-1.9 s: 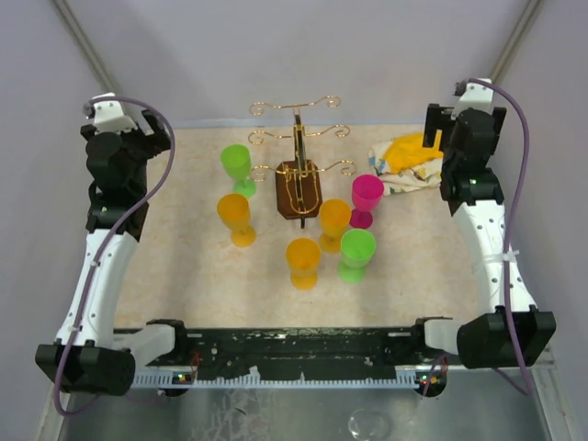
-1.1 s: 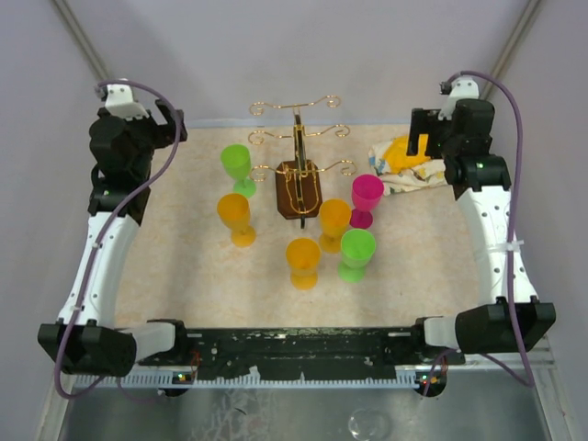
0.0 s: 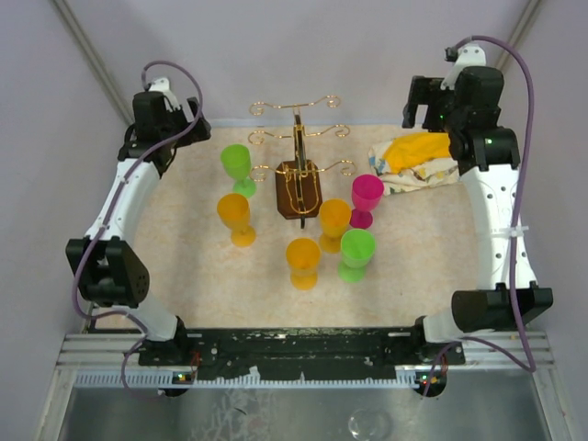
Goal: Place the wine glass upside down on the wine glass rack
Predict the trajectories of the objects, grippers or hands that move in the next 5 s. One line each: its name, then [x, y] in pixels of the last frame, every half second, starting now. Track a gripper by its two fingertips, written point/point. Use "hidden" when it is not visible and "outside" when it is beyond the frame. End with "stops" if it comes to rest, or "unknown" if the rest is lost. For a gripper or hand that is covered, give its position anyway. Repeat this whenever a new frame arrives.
green plastic wine glass: [238, 168] [238, 168] [238, 168] [235, 168] [212, 129] [195, 80] [220, 55] [262, 63] [274, 80] [284, 84] [287, 81]
robot's left gripper: [178, 133]/[207, 126] [192, 146]/[219, 139] [201, 156]/[225, 152] [220, 159]/[222, 159] [206, 143]/[206, 143] [162, 70]/[162, 70] [197, 62]/[197, 62] [240, 75]/[240, 75] [253, 91]/[253, 91] [264, 94]/[264, 94] [267, 93]/[267, 93]
robot's right gripper: [404, 110]/[444, 110] [401, 120]/[440, 121] [401, 120]/[439, 121] [401, 118]/[439, 119] [394, 112]/[431, 116] [373, 97]/[408, 103] [316, 61]/[339, 71] [296, 51]/[305, 65] [291, 53]/[297, 68] [278, 63]/[282, 75] [283, 59]/[285, 64]

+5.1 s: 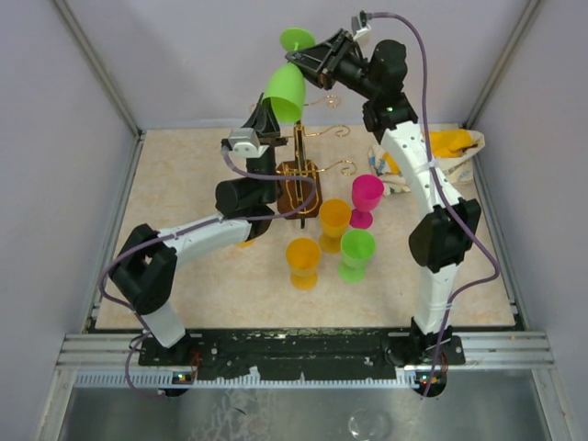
green plastic wine glass: [288, 80] [296, 74] [336, 65] [323, 74] [318, 76] [320, 78] [342, 79] [370, 79] [375, 95] [369, 116] [360, 128]
robot's left gripper: [267, 93]/[267, 93] [248, 99]/[276, 99] [230, 108]/[264, 106] [253, 82]/[290, 86] [266, 91]/[301, 96] [271, 91]/[305, 96] [272, 91]/[306, 96] [247, 76]/[282, 78] [212, 57]/[251, 56] [202, 57]/[241, 56] [195, 60]/[233, 57]
robot's right gripper: [284, 59]/[285, 63] [282, 42]/[284, 44] [337, 40]/[339, 40] [320, 47]/[322, 46] [307, 47]/[309, 46] [306, 50]/[308, 49] [310, 56]/[312, 55] [359, 52]/[361, 52] [379, 92]/[382, 91] [368, 102]/[370, 100] [357, 112]/[358, 110]

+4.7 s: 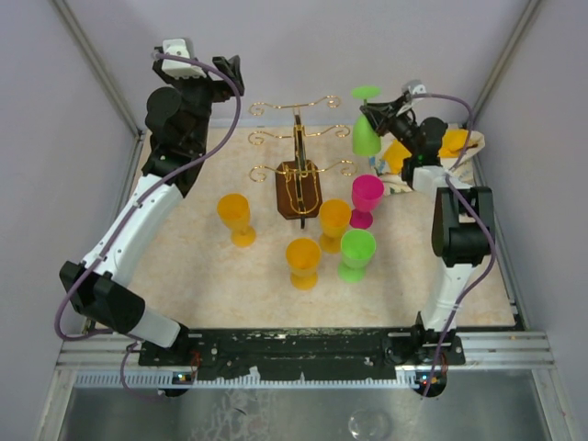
green plastic wine glass: [366, 126] [355, 130] [344, 133] [337, 133] [333, 130] [335, 132] [337, 133] [337, 133] [337, 132] [332, 130] [327, 129]
robot's left gripper: [197, 58]/[235, 56] [195, 60]/[233, 57] [194, 60]/[231, 56] [193, 63]/[230, 59] [191, 63]/[228, 59] [190, 63]/[227, 59] [191, 65]/[228, 60] stops
robot's right gripper: [362, 106]/[364, 104] [349, 114]/[351, 112] [339, 115]/[340, 113] [331, 115]/[332, 114] [326, 112]/[327, 110] [327, 117]/[329, 115] [335, 116]/[336, 114] [334, 119]/[335, 117] [332, 118]/[332, 116] [324, 116]/[325, 113] [321, 116]/[322, 114]

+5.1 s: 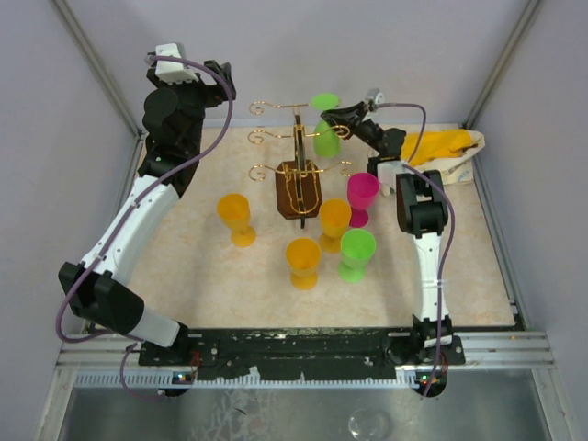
robot's left gripper: [189, 68]/[226, 63] [189, 68]/[226, 63] [188, 71]/[225, 65] [186, 74]/[222, 68] [184, 74]/[220, 68] [183, 75]/[220, 68] [184, 76]/[220, 69] [198, 81]/[234, 78] [205, 87]/[240, 85] [207, 92]/[242, 91] [207, 91]/[241, 91]
robot's right gripper: [321, 114]/[322, 112] [324, 110]/[326, 108] [333, 114]/[334, 113] [330, 118]/[331, 117] [321, 131]/[330, 120] [341, 123]/[354, 111] [370, 122]/[389, 116] [385, 153]/[403, 154] [372, 193]/[389, 195] [370, 187]/[382, 189] [373, 180]/[380, 181]

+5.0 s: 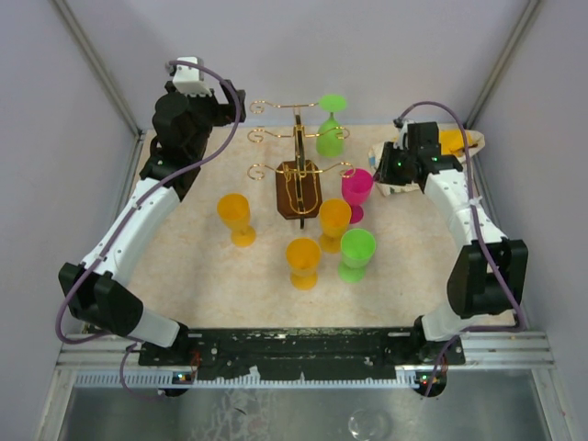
pink plastic wine glass: [356, 193] [355, 192] [354, 192] [354, 188] [384, 143] [358, 117] [312, 109] [266, 100] [247, 104] stops
robot's left gripper: [207, 91]/[241, 91] [207, 90]/[241, 89] [206, 90]/[241, 89] [208, 92]/[242, 91] [209, 86]/[242, 83] [223, 85]/[240, 62] [239, 108]/[236, 80] [235, 101]/[229, 77] [238, 99]/[234, 84] [233, 91]/[233, 88] [234, 87]/[233, 85]
robot's right gripper: [374, 179]/[379, 179] [371, 176]/[376, 176] [369, 171]/[374, 172] [365, 184]/[366, 184] [399, 141]/[400, 141] [401, 66]/[401, 66] [309, 78]/[310, 77] [283, 90]/[284, 89] [269, 98]/[270, 97] [267, 98]/[268, 98] [262, 107]/[269, 101]

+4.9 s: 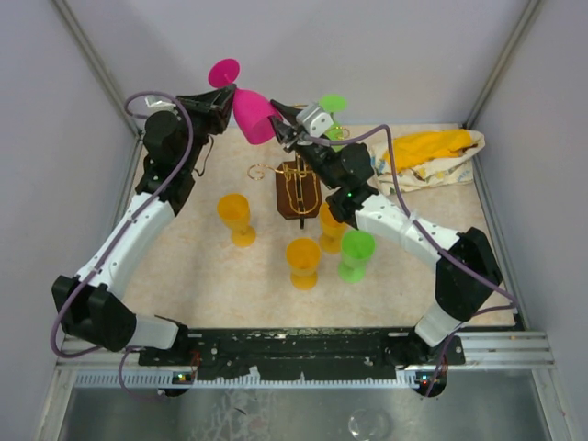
pink plastic wine glass: [247, 105] [228, 93] [195, 83] [209, 104] [223, 126] [237, 142] [251, 138] [261, 135] stops
robot's left gripper: [234, 87]/[233, 85] [209, 72]/[209, 70] [179, 60]/[180, 59] [204, 110]/[205, 110] [225, 121]/[226, 122] [240, 125]/[241, 126] [258, 121]/[259, 122] [264, 119]/[265, 120] [258, 112]/[259, 113] [253, 121]/[254, 122] [259, 122]/[260, 123]
robot's right gripper: [263, 106]/[269, 101] [265, 117]/[278, 106] [291, 108]/[306, 98] [323, 102]/[340, 93] [330, 107]/[347, 99] [332, 109]/[349, 100] stops

